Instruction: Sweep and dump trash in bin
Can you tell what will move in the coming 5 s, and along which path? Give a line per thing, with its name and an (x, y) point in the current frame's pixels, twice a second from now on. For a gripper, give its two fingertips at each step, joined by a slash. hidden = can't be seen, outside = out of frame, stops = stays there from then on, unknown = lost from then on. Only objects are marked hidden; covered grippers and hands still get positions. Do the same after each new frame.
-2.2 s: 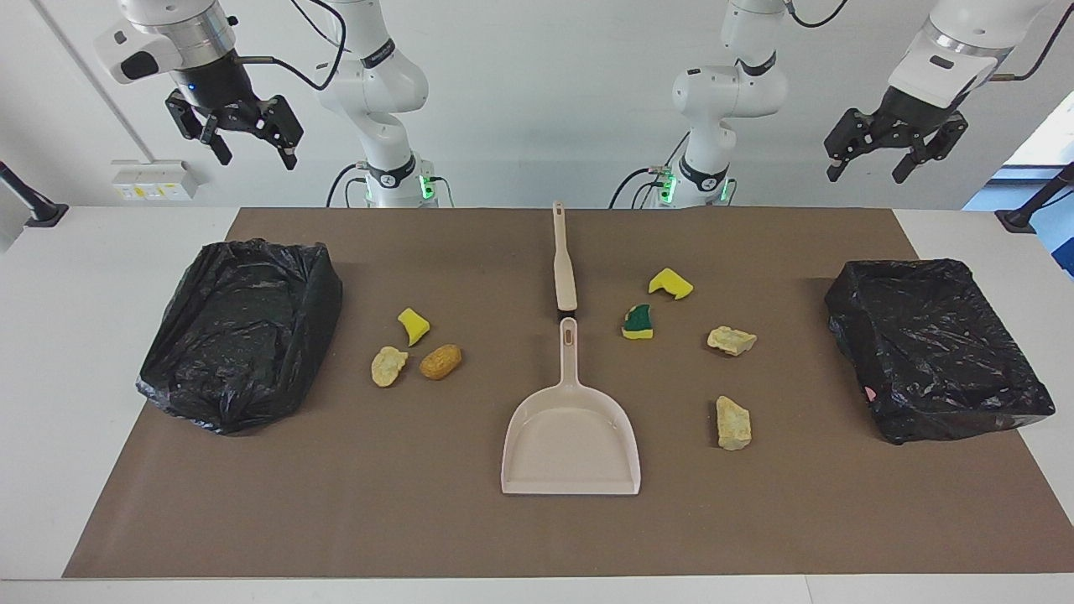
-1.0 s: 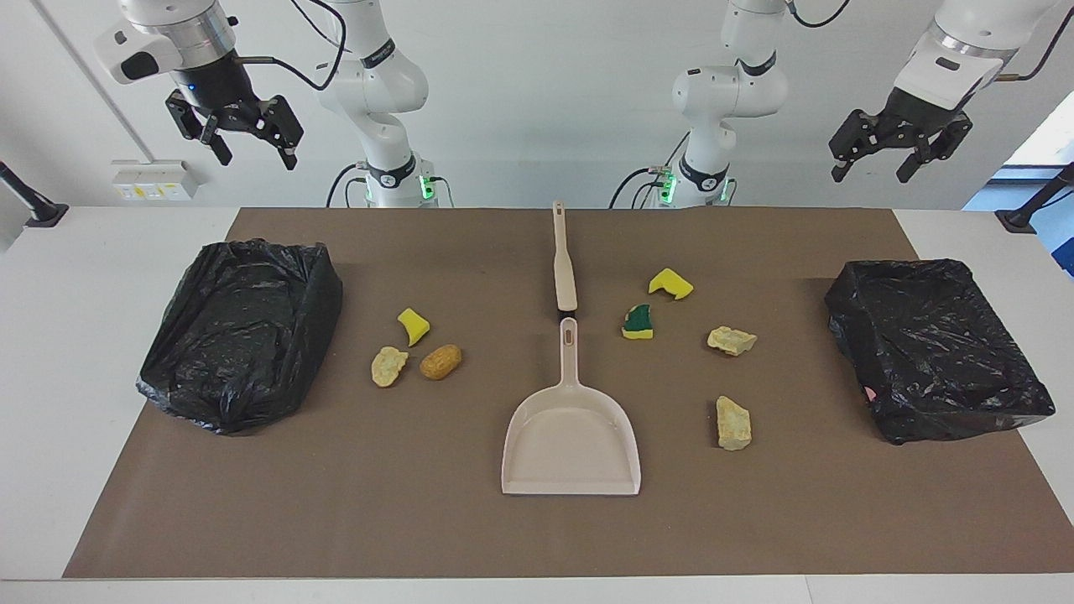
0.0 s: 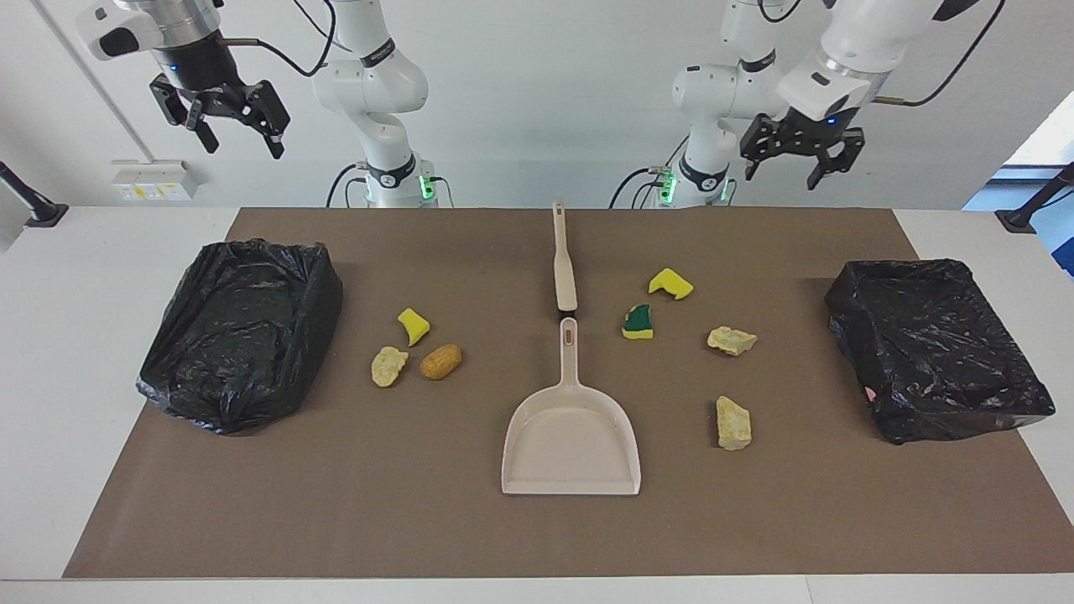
beige dustpan: (571, 430) (571, 430) (571, 430) (571, 430) (571, 430) (571, 430) (571, 430) (571, 430) (571, 430) (575, 432) (584, 413)
beige hand brush: (564, 268) (564, 268) (564, 268) (564, 268) (564, 268) (561, 266) (601, 268) (652, 274) (703, 281) (766, 298) (794, 349)
green and yellow sponge piece: (638, 322) (638, 322) (638, 322) (638, 322) (638, 322) (638, 322) (638, 322) (661, 334) (689, 347) stops
robot's left gripper: (755, 176)/(812, 184) (610, 193)/(658, 199) (552, 210)/(594, 214) (544, 233)/(582, 236) (548, 230)/(569, 232) (554, 230)/(565, 231) (598, 221)/(609, 222) (665, 249)/(678, 248) (693, 228)/(706, 228) (747, 245)/(760, 244) (778, 297)/(792, 297)
robot's right gripper: (216, 149)/(276, 155) (246, 166)/(303, 170) (274, 226)/(333, 228) (370, 329)/(426, 331) (475, 339)/(526, 342) (509, 351)/(559, 352) (513, 361)/(563, 361) (538, 363)/(586, 361) (555, 358)/(585, 356) (557, 362)/(573, 360) (542, 346)/(558, 340)

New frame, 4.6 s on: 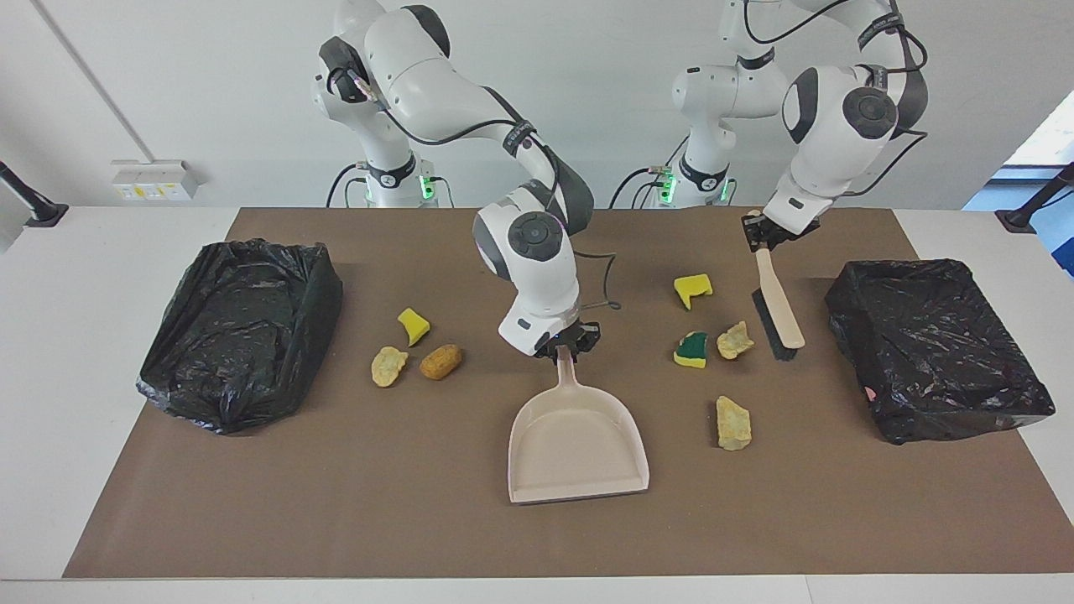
beige dustpan: (576, 433) (586, 409) (574, 359) (558, 329) (543, 304) (543, 308) (551, 316) stops
beige hand brush: (775, 300) (797, 357) (797, 404) (775, 404) (755, 400) (746, 368) (744, 307) (776, 296) (739, 290) (657, 303) (609, 286)
notched yellow sponge piece: (691, 289) (691, 289) (691, 289) (691, 289) (691, 289) (691, 287) (691, 277) (691, 277) (689, 276) (676, 273) (675, 273)
green and yellow sponge piece: (691, 349) (691, 349) (691, 349) (691, 349) (691, 348) (690, 339) (681, 310) (681, 310) (671, 310) (605, 304) (556, 294)
croissant piece: (733, 341) (733, 341) (733, 341) (733, 341) (733, 341) (731, 336) (721, 311) (725, 312) (712, 312) (630, 313) (583, 306)
pale bread wedge: (733, 423) (733, 423) (733, 423) (722, 410) (709, 395) (692, 365) (673, 334) (676, 336) (671, 337) (629, 341) (554, 323)
robot's left gripper: (754, 249)/(767, 248) (782, 307)/(796, 308) (798, 360)/(813, 364) (800, 382)/(814, 389) (794, 361)/(804, 371) (770, 303)/(778, 314) (781, 259)/(794, 265) (781, 233)/(794, 231) (711, 246)/(722, 244) (629, 256)/(640, 256) (592, 232)/(604, 234)
robot's right gripper: (557, 361)/(573, 359) (534, 340)/(550, 333) (499, 305)/(507, 292) (484, 290)/(488, 277) (476, 290)/(480, 277) (479, 295)/(484, 282) (485, 303)/(490, 290) stops

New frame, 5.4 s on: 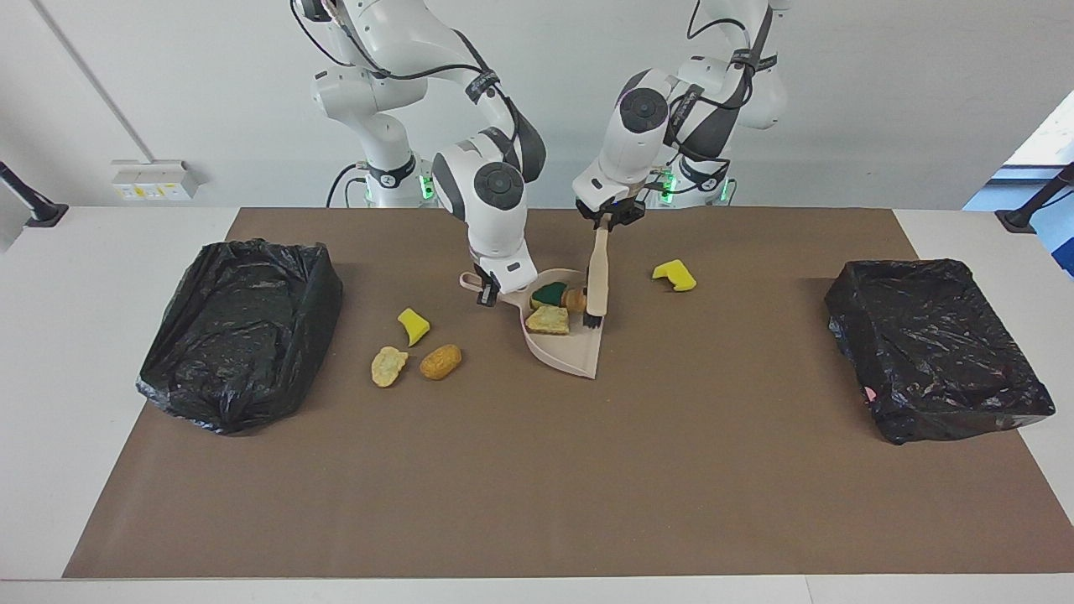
beige dustpan: (557, 317) (555, 314) (557, 314) (557, 314) (557, 314) (557, 314) (541, 316) (512, 320) (393, 314) (237, 286) (167, 269)
beige hand brush: (597, 273) (678, 238) (680, 262) (658, 271) (616, 284) (610, 280) (615, 267) (604, 249) (589, 235) (580, 232) (578, 232)
notched yellow sponge piece: (675, 273) (675, 273) (670, 287) (647, 297) (601, 310) (585, 310) (574, 312) (547, 318) (428, 314) (273, 291) (210, 278)
green and yellow sponge piece: (549, 297) (547, 297) (547, 297) (547, 297) (545, 298) (542, 299) (526, 299) (499, 299) (388, 287) (240, 260) (174, 247)
croissant piece: (577, 302) (584, 295) (584, 295) (583, 295) (577, 293) (572, 290) (562, 292) (541, 296) (434, 289) (288, 267) (221, 255)
pale bread wedge: (549, 320) (550, 319) (552, 319) (552, 319) (552, 320) (552, 321) (533, 324) (498, 326) (375, 317) (218, 286) (152, 269)
robot's left gripper: (642, 194)/(653, 193) (656, 185)/(665, 179) (639, 229)/(647, 223) (586, 246)/(597, 244) (580, 239)/(591, 238) (605, 231)/(616, 230) (608, 218)/(620, 217) (572, 198)/(583, 196) (564, 194)/(575, 193) (564, 195)/(574, 195) (560, 212)/(589, 210)
robot's right gripper: (491, 302)/(494, 289) (492, 309)/(493, 296) (492, 309)/(493, 296) (492, 309)/(493, 296) (492, 309)/(493, 296) (490, 310)/(492, 297) (477, 310)/(481, 297) (395, 291)/(404, 277) (251, 268)/(264, 254) (135, 227)/(150, 215) (77, 213)/(94, 202)

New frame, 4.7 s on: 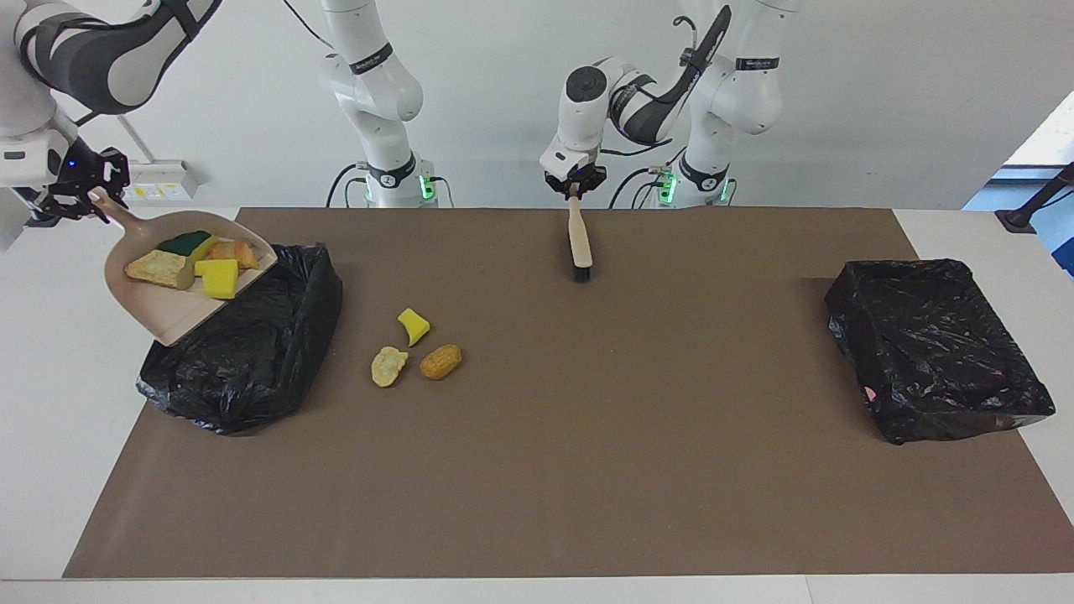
beige dustpan: (180, 270) (158, 268) (151, 266) (146, 264) (142, 257) (141, 244) (181, 256) (272, 289) (379, 321) (506, 348) (586, 378)
notched yellow sponge piece: (217, 277) (205, 279) (228, 289) (244, 299) stops
green and yellow sponge piece: (185, 247) (166, 247) (173, 256) (195, 264) (223, 267) (241, 268) hidden hidden (277, 280) stops
croissant piece: (233, 255) (211, 255) (216, 257) (229, 266) (243, 277) (243, 277) hidden hidden (243, 277) stops
pale bread wedge: (161, 268) (144, 270) (184, 281) (212, 292) (220, 299) (220, 300) hidden hidden (220, 300) stops
robot's left gripper: (565, 199)/(578, 198) (564, 224)/(605, 222) (647, 229)/(699, 230) (757, 202)/(818, 203) (804, 197)/(866, 199) stops
robot's right gripper: (102, 218)/(118, 206) (67, 213)/(83, 202) (60, 216)/(75, 204) (49, 214)/(63, 201) (46, 204)/(61, 191) (49, 179)/(65, 166) (81, 183)/(99, 171) (210, 216)/(231, 209) (363, 233)/(383, 231) (507, 272)/(524, 271) (585, 303)/(601, 303)

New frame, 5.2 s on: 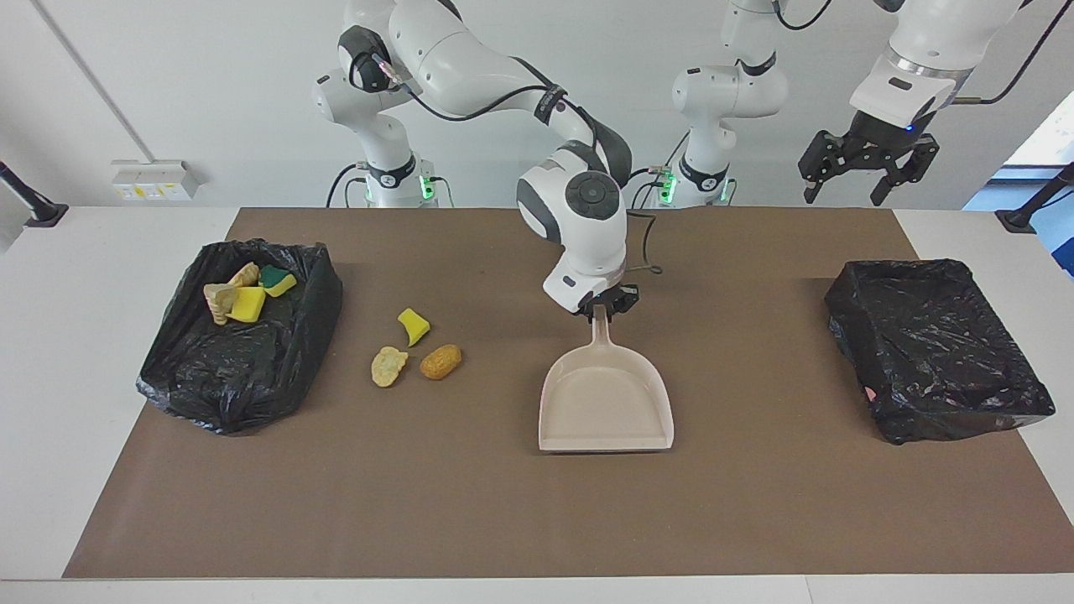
beige dustpan: (604, 393) (604, 403) (604, 403) (604, 403) (604, 403) (604, 403) (604, 403) (603, 401) (601, 400) (622, 369) (616, 351)
beige hand brush: hidden hidden hidden (577, 232) (577, 232) (577, 232) (577, 232) (571, 227) (562, 221) (509, 207) (412, 252)
robot's left gripper: (812, 199)/(875, 200) (812, 198)/(874, 200) (810, 198)/(873, 199) (797, 217)/(859, 219) (697, 266)/(755, 271) (595, 325)/(645, 328) (584, 337)/(630, 341) (585, 338)/(616, 341) (605, 336)/(621, 339) (669, 316)/(681, 327) (678, 318)/(684, 331)
robot's right gripper: (591, 319)/(607, 318) (591, 333)/(608, 333) (565, 302)/(610, 301) (542, 223)/(589, 221) (543, 185)/(584, 181) (554, 190)/(592, 187) (555, 194)/(589, 191) (566, 194)/(578, 193) (559, 184)/(570, 183) (505, 159)/(517, 160) (405, 199)/(418, 199)

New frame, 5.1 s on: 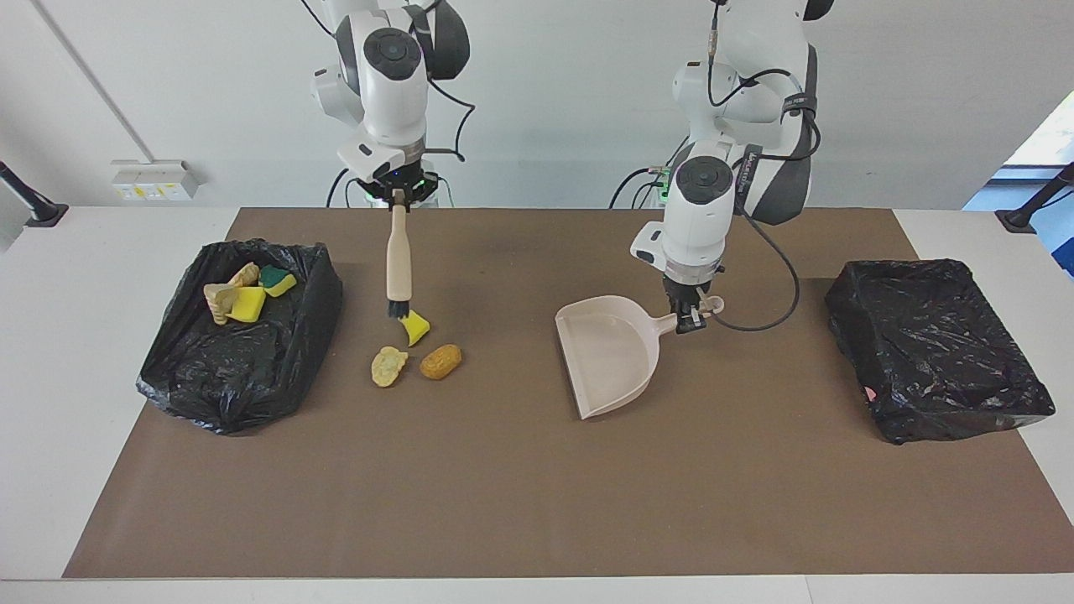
beige dustpan: (614, 349) (602, 341) (597, 337) (595, 333) (594, 331) (594, 331) (594, 331) (594, 331) (594, 331) (594, 331) (604, 336)
beige hand brush: (398, 260) (364, 341) (396, 347) (474, 334) (526, 317) (475, 317) (398, 331) (427, 327) (513, 310) (561, 302) (547, 295)
small yellow sponge piece: (413, 325) (413, 325) (413, 325) (454, 319) (486, 314) (488, 314) (488, 314) (508, 310) (542, 304) (587, 305) (594, 314)
pale oval bread piece: (388, 366) (388, 366) (389, 366) (407, 365) (411, 366) (417, 366) (418, 366) (462, 357) (539, 341) (584, 341) (557, 347)
brown oval nugget: (440, 361) (440, 361) (440, 361) (500, 347) hidden (545, 341) (545, 341) (551, 341) (561, 341) (604, 342) (609, 347)
robot's left gripper: (676, 318)/(681, 331) (662, 314)/(667, 326) (655, 308)/(660, 321) (652, 303)/(657, 315) (651, 301)/(656, 313) (651, 301)/(656, 313) (651, 302)/(656, 314) (651, 303)/(656, 315) (651, 303)/(656, 315) (652, 304)/(657, 317) (670, 316)/(674, 329)
robot's right gripper: (391, 211)/(404, 212) (357, 287)/(370, 288) (394, 292)/(407, 292) (473, 280)/(485, 279) (529, 262)/(540, 259) (472, 258)/(484, 255) (369, 277)/(383, 276) (398, 277)/(410, 276) (501, 260)/(512, 258) (551, 250)/(563, 247) (516, 230)/(528, 228)

